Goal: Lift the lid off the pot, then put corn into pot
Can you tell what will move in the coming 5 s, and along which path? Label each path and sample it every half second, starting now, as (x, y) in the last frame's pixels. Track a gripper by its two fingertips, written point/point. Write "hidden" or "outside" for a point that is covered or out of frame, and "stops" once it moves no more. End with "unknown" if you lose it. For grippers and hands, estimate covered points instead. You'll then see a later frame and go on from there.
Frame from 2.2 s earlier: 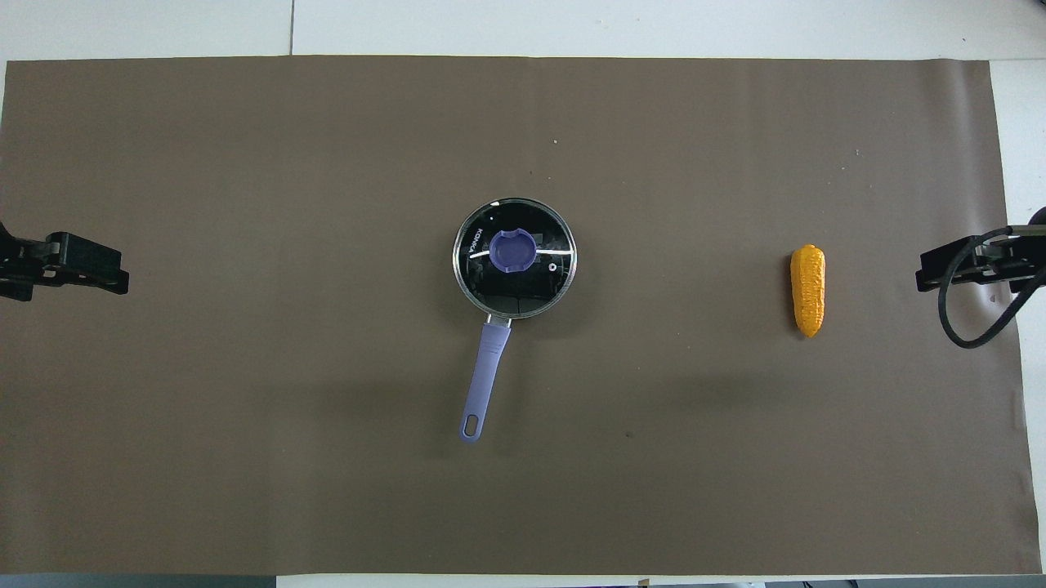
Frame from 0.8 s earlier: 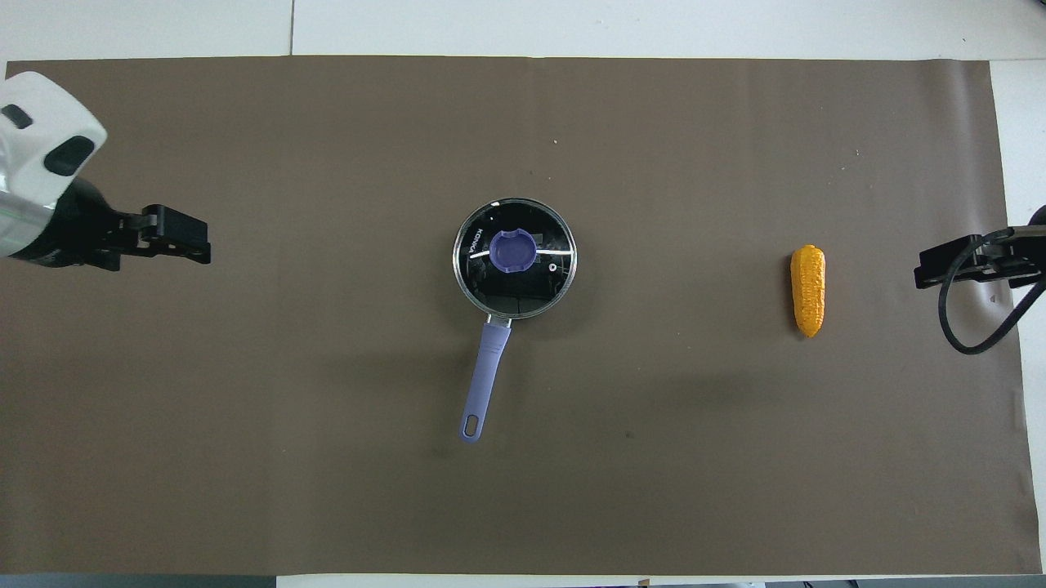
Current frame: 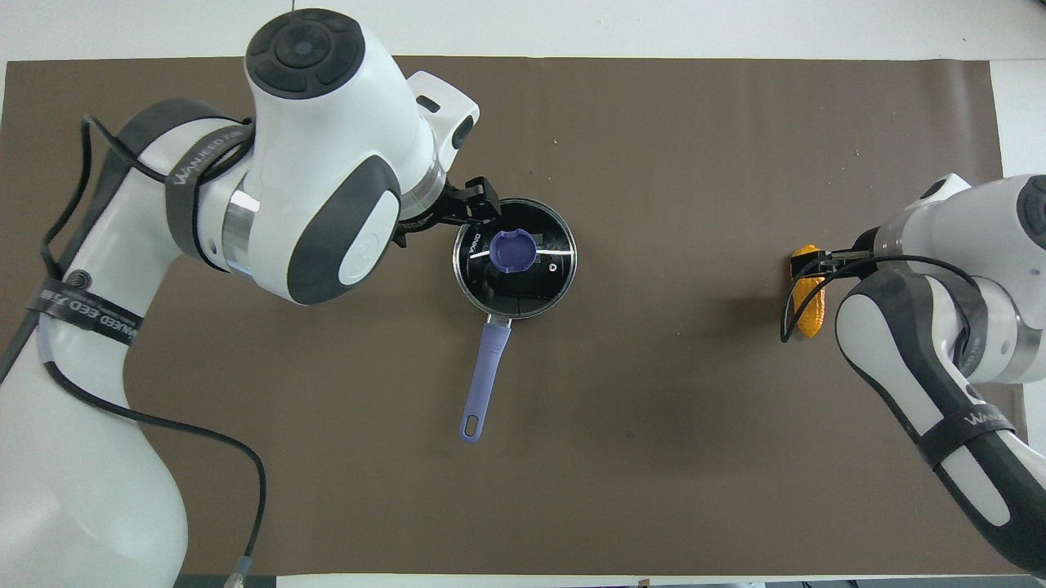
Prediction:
glass lid with purple knob: (515, 256) (515, 256) (515, 256) (515, 256) (515, 256) (515, 256) (515, 256) (515, 256) (513, 255) (479, 245) (262, 214)
yellow corn cob: (807, 291) (807, 291) (795, 278) (779, 263) (758, 255) (758, 255) (758, 255) (757, 255) (752, 254) (726, 247) (601, 229)
robot's left gripper: (473, 222)/(402, 236) (540, 246)/(473, 255) (543, 249)/(477, 252) (544, 245)/(479, 245) (546, 247)/(481, 247) (544, 248)/(481, 248) (541, 249)/(485, 249) (536, 249)/(490, 249) (535, 249)/(490, 249) (515, 234)/(464, 237) (260, 197)/(207, 201)
robot's right gripper: (858, 270)/(797, 271) (826, 291)/(771, 293) (807, 294)/(782, 295) (786, 263)/(759, 267) (768, 257)/(741, 259) (768, 257)/(741, 259) (768, 257)/(741, 259) (767, 257)/(740, 259) (763, 256)/(735, 258) (749, 251)/(721, 254) (599, 240)/(569, 238)

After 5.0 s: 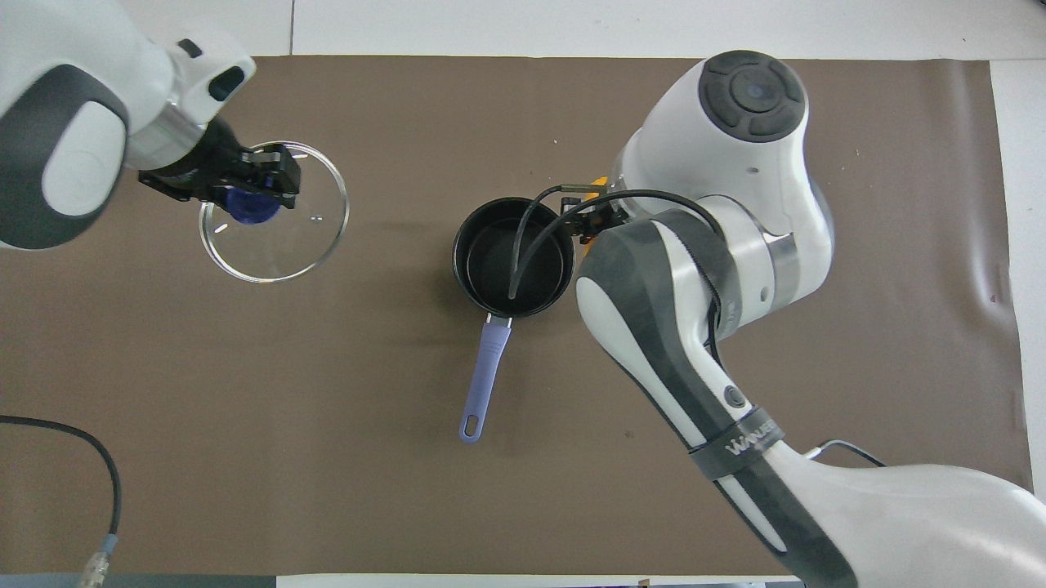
glass lid with purple knob: (275, 211) (141, 253) (169, 299) (181, 305) stops
yellow corn cob: (601, 229) hidden (512, 263) stops
robot's left gripper: (286, 198)/(232, 202) (144, 245)/(98, 248) (172, 289)/(131, 293) (185, 296)/(145, 300) (188, 298)/(148, 302) (191, 294)/(134, 299) (167, 262)/(104, 265) (149, 253)/(77, 258) (149, 306)/(68, 310) (127, 294)/(40, 296) (143, 292)/(55, 290)
robot's right gripper: (613, 239)/(584, 237) (521, 238)/(493, 237) (520, 262)/(494, 262) (535, 263)/(488, 262) (607, 225)/(534, 225) (916, 235)/(825, 243) (959, 270)/(874, 277) (996, 273)/(909, 275) (995, 259)/(908, 263) (1000, 259)/(912, 262) (1011, 266)/(923, 267)

